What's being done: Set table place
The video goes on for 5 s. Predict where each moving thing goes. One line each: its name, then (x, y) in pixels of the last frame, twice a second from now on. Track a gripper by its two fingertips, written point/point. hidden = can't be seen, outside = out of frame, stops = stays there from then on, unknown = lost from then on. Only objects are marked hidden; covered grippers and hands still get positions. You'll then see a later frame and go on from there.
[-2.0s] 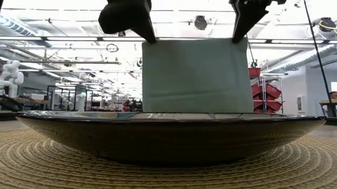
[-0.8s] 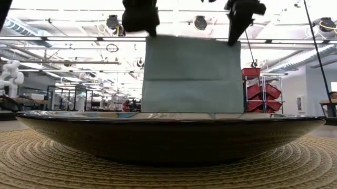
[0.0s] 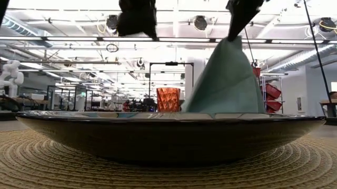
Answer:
green cloth napkin: (226, 87) (232, 84) (238, 84) (241, 84) (241, 84) (235, 83) (240, 83) (244, 84) (245, 84) (244, 84) (211, 74)
robot's left gripper: (155, 38)/(155, 38) (201, 39)/(201, 39) (218, 61)/(229, 59) (241, 65)/(258, 65) (236, 59)/(251, 59) (218, 66)/(232, 69) (213, 69)/(225, 74) (202, 82)/(213, 88) (201, 90)/(212, 96) (209, 93)/(209, 93) (194, 43)/(194, 43)
robot's right gripper: (229, 42)/(229, 42) (243, 32)/(243, 32) (248, 33)/(248, 33) (249, 34)/(249, 34) (250, 34)/(250, 34) (250, 34)/(250, 34) (250, 34)/(250, 34) (249, 36)/(249, 36) (249, 36)/(249, 36) (248, 36)/(248, 36) (244, 34)/(244, 34)

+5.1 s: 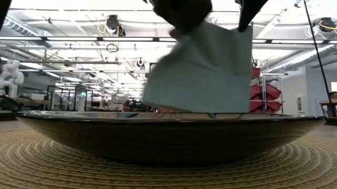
green cloth napkin: (202, 72) (192, 63) (183, 75) (180, 94) (180, 100) (183, 98) (186, 98) (184, 102) (184, 106) (182, 107) (173, 110)
robot's left gripper: (189, 31)/(189, 31) outside (160, 38)/(160, 38) (154, 77)/(154, 77) (159, 83)/(159, 83) (161, 84)/(161, 84) (163, 82)/(163, 82) (152, 98)/(152, 98) (154, 100)/(154, 100) (154, 101)/(154, 101) (152, 103)/(152, 103)
robot's right gripper: (241, 31)/(241, 31) (240, 6)/(240, 6) (220, 41)/(220, 41) (214, 73)/(214, 73) (213, 86)/(213, 86) (219, 87)/(219, 87) (216, 78)/(216, 78) (215, 85)/(215, 85) (216, 92)/(216, 92) (212, 95)/(212, 95) (216, 83)/(217, 88)

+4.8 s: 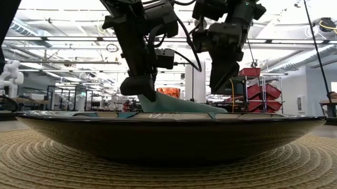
robot's left gripper: (154, 101)/(154, 101) (147, 108)/(147, 108) (139, 107)/(136, 112) (134, 99)/(130, 105) (174, 91)/(172, 91) (179, 109)/(178, 110) (168, 121)/(167, 124) (119, 120)/(121, 124) (118, 115)/(118, 119) (106, 106)/(106, 107) (114, 112)/(115, 114)
robot's right gripper: (211, 89)/(213, 92) (212, 78)/(212, 82) (222, 84)/(223, 86) (231, 48)/(233, 52) (250, 51)/(251, 55) (252, 57)/(253, 61) (251, 57)/(252, 60) (251, 56)/(252, 60) (254, 53)/(254, 57) (249, 47)/(249, 52) (244, 43)/(244, 49)

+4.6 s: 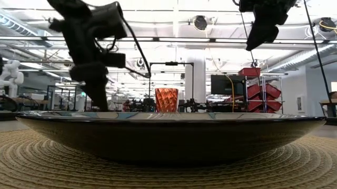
green cloth napkin: hidden hidden hidden hidden (25, 123) (11, 123) stops
robot's left gripper: (106, 109)/(106, 111) (116, 112)/(116, 113) (114, 126)/(115, 128) (91, 131)/(93, 132) (33, 131)/(34, 133) outside outside outside outside outside (45, 14)/(48, 10)
robot's right gripper: (248, 46)/(247, 51) (244, 43)/(244, 49) (242, 41)/(242, 48) (242, 42)/(242, 48) (244, 41)/(243, 47) (251, 41)/(248, 48) (256, 39)/(252, 45) (256, 39)/(252, 45) (255, 39)/(251, 45) (254, 38)/(250, 45) (253, 37)/(249, 44)

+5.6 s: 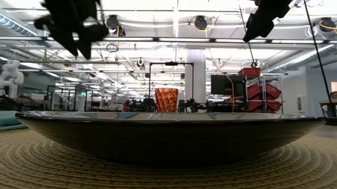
silver fork: hidden hidden hidden hidden hidden hidden hidden hidden (63, 72) (66, 61) (24, 57)
robot's left gripper: (79, 55)/(89, 58) (86, 86)/(94, 87) (55, 102)/(65, 103) (59, 114)/(68, 115) (59, 115)/(68, 117) (63, 119)/(69, 120) (63, 119)/(65, 119) (67, 112)/(67, 112) (59, 84)/(59, 84) (60, 58)/(60, 58) outside

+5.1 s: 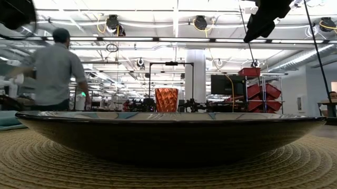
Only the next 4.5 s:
silver fork: (13, 57) (5, 83) (6, 96) (6, 107) (6, 112) stops
robot's left gripper: outside outside outside outside outside (72, 16)/(78, 11) (113, 40)/(119, 42) (154, 69)/(157, 71) (151, 70)/(154, 70) (150, 70)/(153, 70)
robot's right gripper: (248, 35)/(245, 42) (246, 34)/(242, 40) (247, 35)/(243, 41) (248, 35)/(244, 41) (248, 35)/(244, 41) (246, 33)/(243, 40) (272, 85)/(273, 83) (247, 99)/(249, 99) (252, 114)/(253, 114) (242, 113)/(246, 113)

